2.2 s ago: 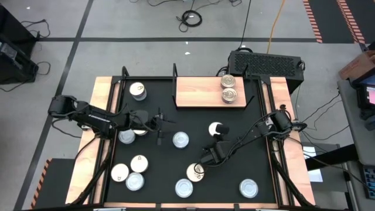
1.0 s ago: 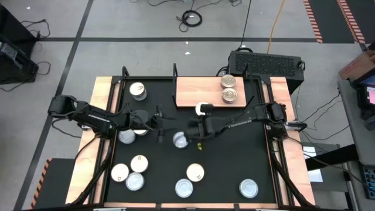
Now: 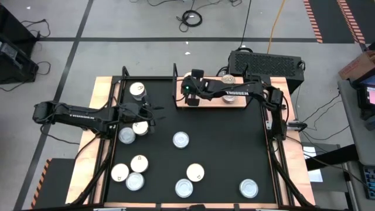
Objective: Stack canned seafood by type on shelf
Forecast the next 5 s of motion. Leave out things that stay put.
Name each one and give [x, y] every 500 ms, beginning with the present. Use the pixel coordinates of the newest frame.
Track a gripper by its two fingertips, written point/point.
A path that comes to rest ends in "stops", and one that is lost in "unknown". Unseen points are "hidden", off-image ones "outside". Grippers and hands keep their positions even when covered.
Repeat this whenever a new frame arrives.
left gripper: [163, 108]/[165, 118] [163, 108]/[165, 118] [163, 108]/[165, 118] [163, 108]/[165, 118] [164, 109]/[165, 118] [169, 120]/[160, 133] [181, 143]/[163, 158] [197, 164]/[184, 171] [207, 161]/[195, 170] [210, 155]/[196, 167] [211, 155]/[196, 166]
right gripper: [183, 81]/[198, 80] [183, 83]/[197, 83] [182, 83]/[198, 83] [181, 83]/[199, 83] [184, 89]/[202, 86] [197, 114]/[214, 107] [213, 140]/[231, 132] [220, 140]/[241, 137] [221, 135]/[245, 135] [220, 133]/[245, 132] [220, 132]/[245, 131]

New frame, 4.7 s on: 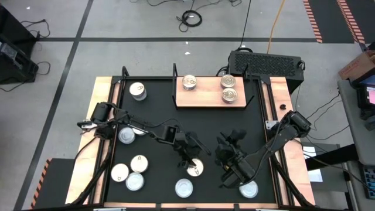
silver pull-tab can: [195, 168] [195, 168] [195, 168] [194, 168] [193, 166] [195, 158] [197, 128] [200, 98] [195, 99] stops
left gripper: [210, 154]/[196, 166] [211, 156]/[196, 166] [212, 156]/[196, 165] [212, 154]/[195, 162] [201, 158]/[187, 165] [202, 153]/[189, 159] [201, 122]/[190, 130] [199, 90]/[190, 100] [196, 91]/[186, 101] stops

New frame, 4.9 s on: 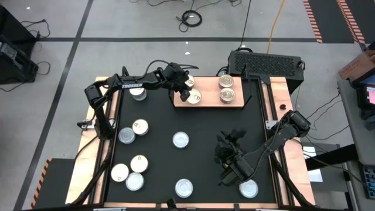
left gripper: [194, 89]/[185, 101] [193, 89]/[185, 100] [196, 92]/[190, 104] [199, 99]/[193, 111] [199, 99]/[194, 112] [197, 98]/[191, 112] [196, 99]/[188, 113] [183, 97]/[175, 110] [162, 93]/[153, 104] [146, 91]/[136, 100] [148, 97]/[136, 108]
right gripper: [220, 131]/[245, 130] [220, 131]/[245, 130] [220, 130]/[245, 130] [220, 129]/[245, 129] [219, 128]/[244, 127] [219, 126]/[243, 126] [219, 125]/[243, 125] [217, 126]/[241, 126] [214, 127]/[238, 126] [213, 126]/[237, 124] [215, 116]/[233, 113]

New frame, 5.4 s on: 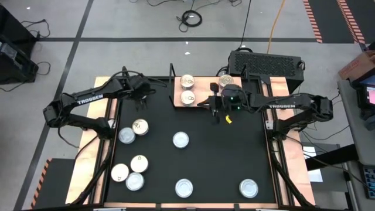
silver pull-tab can: hidden hidden hidden [137, 90] [137, 90] [145, 82] [153, 74] [163, 68] [186, 71] [189, 73] [188, 76]
left gripper: [150, 93]/[139, 105] [148, 93]/[132, 100] [147, 90]/[131, 98] [145, 87]/[131, 94] [144, 87]/[132, 95] [147, 78]/[144, 87] [151, 70]/[155, 79] [158, 64]/[169, 73] [182, 66]/[192, 76] [184, 69]/[195, 79] [183, 71]/[195, 81]
right gripper: [197, 105]/[202, 104] [202, 110]/[205, 109] [204, 115]/[207, 114] [203, 115]/[206, 114] [206, 118]/[207, 115] [205, 118]/[208, 116] [204, 118]/[209, 116] [204, 117]/[210, 116] [210, 114]/[214, 114] [213, 113]/[216, 113] [214, 113]/[217, 113]

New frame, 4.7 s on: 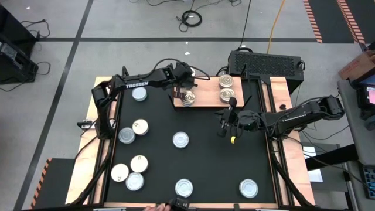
left gripper: [183, 70]/[195, 80] [183, 72]/[195, 81] [183, 72]/[195, 81] [183, 71]/[195, 82] [182, 71]/[195, 82] [180, 70]/[197, 84] [174, 73]/[186, 88] [162, 94]/[157, 108] [153, 109]/[144, 122] [147, 114]/[145, 127] [141, 118]/[147, 131]

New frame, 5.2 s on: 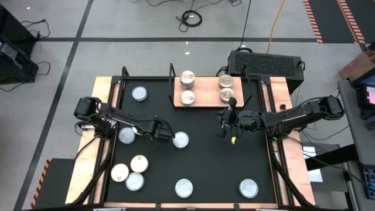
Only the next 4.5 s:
silver pull-tab can: [140, 127] [141, 127] [142, 126] [146, 124] [158, 117] [173, 108] [190, 96] [189, 93] stops
left gripper: [139, 120]/[148, 133] [137, 120]/[147, 133] [138, 120]/[148, 132] [141, 119]/[152, 130] [153, 112]/[165, 122] [168, 104]/[180, 113] [184, 90]/[196, 101] [184, 88]/[195, 99] stops
right gripper: [212, 113]/[216, 113] [212, 113]/[216, 113] [212, 113]/[216, 113] [212, 112]/[216, 112] [214, 111]/[218, 111] [219, 109]/[223, 108] [223, 105]/[227, 104] stops

